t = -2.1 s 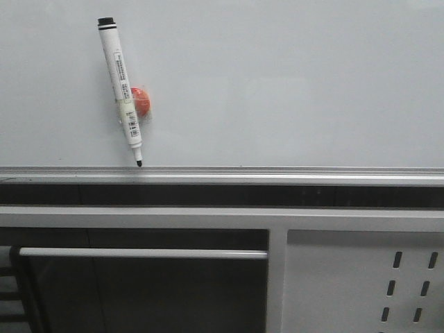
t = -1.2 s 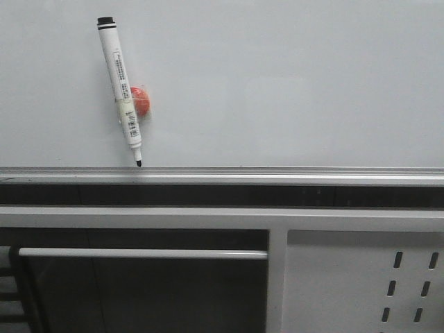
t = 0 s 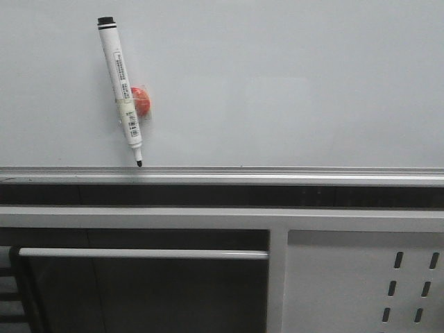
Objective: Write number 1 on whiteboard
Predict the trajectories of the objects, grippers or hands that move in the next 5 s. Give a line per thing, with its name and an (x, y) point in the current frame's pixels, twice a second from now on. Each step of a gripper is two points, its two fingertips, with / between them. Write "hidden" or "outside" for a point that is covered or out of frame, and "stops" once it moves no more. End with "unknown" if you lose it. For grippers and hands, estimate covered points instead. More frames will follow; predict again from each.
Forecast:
white marker with red magnet: (123, 90) (123, 90) (123, 90) (123, 90) (123, 90) (123, 90) (123, 90) (123, 90) (123, 90) (123, 90) (134, 89)
left gripper: outside outside outside outside (1, 80)/(0, 76) (29, 80)/(13, 75) (79, 129)/(47, 123) (105, 169)/(79, 166) (137, 146)/(109, 142) (148, 134)/(125, 132) (159, 136)/(145, 134)

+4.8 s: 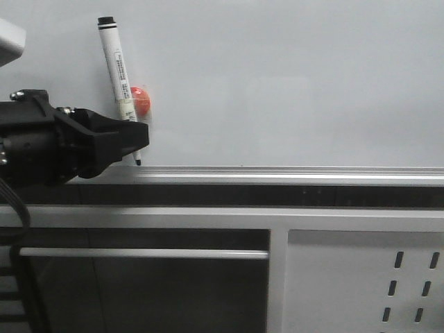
white marker with red magnet: (123, 90) (151, 86) (119, 131) (126, 135) (139, 118) (149, 85) (175, 73) (194, 62) (204, 44) (214, 26) (255, 16)
left gripper: (147, 134)/(132, 133) (178, 140)/(165, 137) (115, 190)/(103, 168) (104, 182)/(95, 155) (109, 156)/(102, 128) (119, 123)/(111, 95) (144, 109)/(137, 81) (162, 99)/(155, 72) (146, 86)/(128, 53) (130, 72)/(101, 33) outside
right gripper: outside outside outside outside (336, 48)/(354, 73) (261, 14)/(291, 47) (224, 24)/(256, 54) (212, 36)/(244, 62) (227, 20)/(254, 40) (243, 3)/(264, 18) outside

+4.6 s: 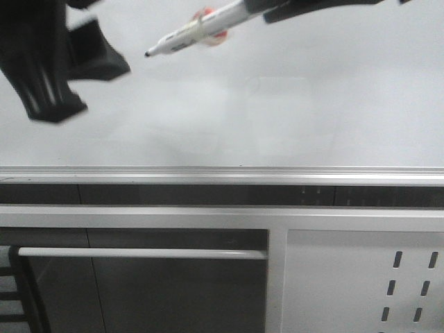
white marker with red magnet: (216, 22) (265, 15) (313, 7) (361, 0) hidden hidden hidden hidden (430, 14) (426, 39) (411, 36)

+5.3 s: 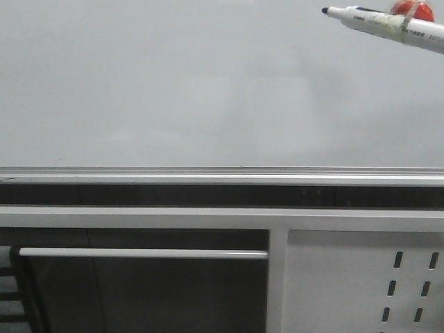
white marker with red magnet: (412, 31) (411, 18) (379, 32) (339, 76) (321, 113) (310, 139) (300, 149) (254, 94) (224, 71) (220, 77) (206, 75)
right gripper: outside outside (400, 56)/(406, 49) (376, 88)/(382, 81) (357, 127)/(366, 118) (353, 157)/(366, 146) (349, 169)/(366, 155) (300, 95)/(323, 91) (267, 56)/(294, 59) (264, 53)/(291, 59) (247, 47)/(275, 58)

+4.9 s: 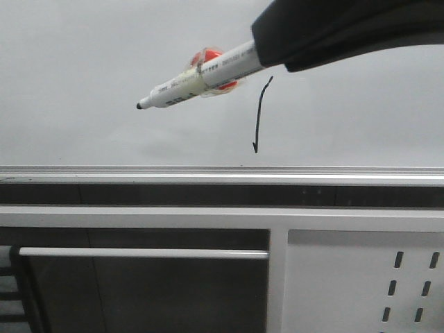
white marker with red magnet: (214, 74) (173, 83) (132, 92) (124, 100) (167, 107) (181, 106) (185, 103) (189, 100) (189, 95) (190, 79) (188, 69)
left gripper: outside outside outside (36, 159)/(40, 81) (122, 161)/(123, 95) (160, 160)/(157, 102) (161, 152)/(157, 106) (161, 144)/(157, 111) (161, 141)/(156, 112) (159, 135)/(152, 105) (157, 129)/(148, 100)
right gripper: (257, 46)/(284, 56) (206, 54)/(240, 65) (154, 63)/(195, 74) (143, 70)/(185, 81) (191, 75)/(228, 84) (208, 71)/(244, 81) (211, 68)/(247, 78) (214, 64)/(249, 75) (215, 52)/(255, 63) outside outside

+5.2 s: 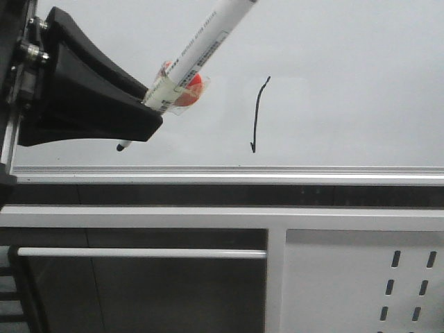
white marker with red magnet: (187, 69) (184, 67) (177, 52) (171, 36) (114, 12) (120, 80) (141, 96) (153, 97) (156, 96) (164, 107) (164, 100)
left gripper: (157, 128)/(147, 99) (155, 126)/(144, 99) (157, 109)/(145, 84) (159, 91)/(146, 70) (126, 66)/(108, 59) (137, 133)/(116, 131) (155, 149)/(137, 146) (162, 150)/(147, 145) (161, 148)/(147, 142) (168, 154)/(155, 149) (169, 145)/(157, 140)

